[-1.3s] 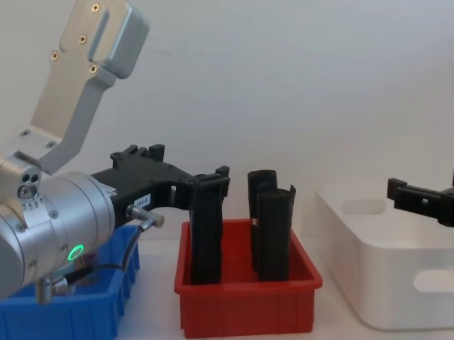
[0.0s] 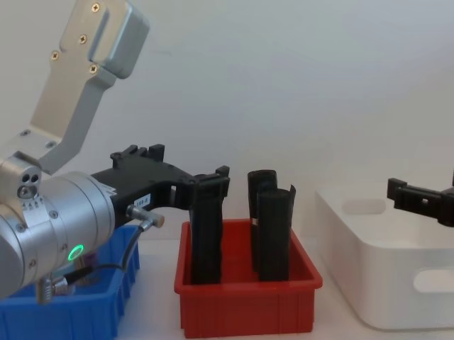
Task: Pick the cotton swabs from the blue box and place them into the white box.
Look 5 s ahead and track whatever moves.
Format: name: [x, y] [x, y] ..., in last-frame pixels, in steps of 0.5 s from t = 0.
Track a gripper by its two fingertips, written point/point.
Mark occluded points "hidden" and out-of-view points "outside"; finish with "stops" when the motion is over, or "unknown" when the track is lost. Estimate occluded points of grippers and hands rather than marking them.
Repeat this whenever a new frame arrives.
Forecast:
cotton swab jar with light blue lid: [55, 286] [55, 286] [55, 286] [55, 286] [55, 286] [55, 286] [55, 286] [56, 283] [58, 277] [60, 271] [72, 242]
left gripper: [157, 154]/[223, 180] [134, 164]/[198, 187] [111, 175]/[172, 195] [83, 188]/[143, 204] [43, 210]/[101, 226] [28, 237]/[84, 253] [28, 253]/[81, 268] [33, 254]/[82, 267] [40, 250]/[82, 261] [46, 247]/[81, 256] [59, 214]/[93, 223]

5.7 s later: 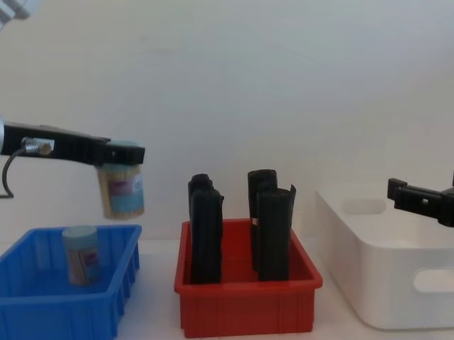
cotton swab jar with light blue lid: [121, 181] [160, 159] [181, 149] [186, 145] [188, 144] [188, 144] [188, 144] [188, 144] [181, 140] [183, 138] [218, 135]
left gripper: [111, 147]/[140, 155] [153, 124]/[181, 128] [175, 112]/[201, 114] [180, 108]/[206, 110] [181, 107]/[208, 109] [182, 107]/[209, 109] [182, 107]/[209, 109] [182, 107]/[209, 109] [179, 106]/[210, 109] [171, 105]/[213, 108] [169, 105]/[214, 108]
right gripper: [392, 190]/[453, 178] [392, 190]/[453, 178] [389, 190]/[453, 177] [346, 188]/[408, 173] [275, 191]/[325, 165] [212, 185]/[264, 159] [184, 181]/[235, 156] [167, 174]/[213, 155] [155, 167]/[195, 152] [157, 164]/[196, 150] [193, 160]/[231, 147]

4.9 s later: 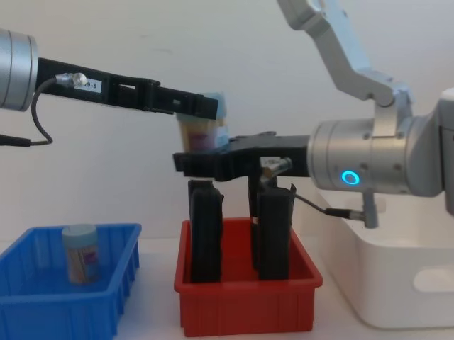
cotton swab jar with light blue lid: [203, 137] [279, 130] [355, 126] [401, 154] [404, 184] [392, 271] [414, 297] stops
left gripper: [169, 105]/[214, 108] [169, 105]/[214, 108] [169, 105]/[214, 108] [169, 105]/[214, 108] [169, 105]/[214, 108] [169, 105]/[214, 108] [169, 105]/[214, 108] [169, 105]/[214, 108] [166, 109]/[214, 114] [167, 124]/[217, 134] [166, 140]/[221, 159]
right gripper: [178, 162]/[216, 149] [252, 152]/[291, 142] [326, 146]/[367, 139] [372, 172]/[412, 166] [379, 202]/[418, 196] [372, 217]/[415, 208] [366, 213]/[419, 203] [371, 183]/[425, 172] [376, 173]/[431, 163] [382, 175]/[439, 165] [387, 184]/[448, 173]

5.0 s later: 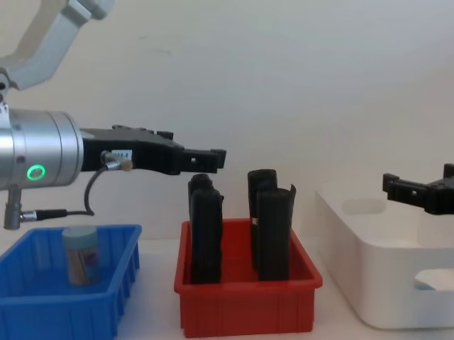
black roll of bags: [275, 234] [275, 234] [275, 234] [275, 234] [275, 234] [275, 234] [275, 234] [275, 234] [275, 234] [275, 224] [276, 207]
left gripper: [166, 140]/[221, 159] [163, 149]/[223, 174] [159, 153]/[224, 179] stops
right gripper: [387, 184]/[448, 173] [392, 189]/[453, 177] [392, 190]/[453, 178] [392, 190]/[453, 178] [390, 191]/[453, 178] [366, 195]/[427, 180] [327, 201]/[382, 184] [294, 207]/[343, 188] [267, 214]/[311, 195] [256, 204]/[296, 186] [256, 181]/[294, 166]

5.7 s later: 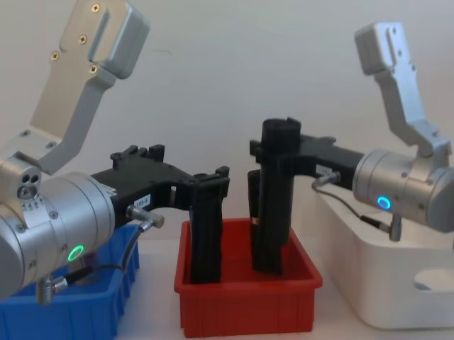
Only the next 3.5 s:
cotton swab jar with light blue lid: [414, 297] [414, 297] [414, 297] [414, 297] hidden hidden [438, 280] [438, 280]
black roll of bags: [277, 182] [320, 170] [362, 158] [405, 146] [416, 203] [429, 268] [434, 294] [434, 294]
right gripper: [255, 149]/[291, 138] [297, 135]/[335, 126] [339, 121]/[378, 113] [381, 108]/[422, 101] [375, 125]/[424, 115] [368, 131]/[423, 119] stops

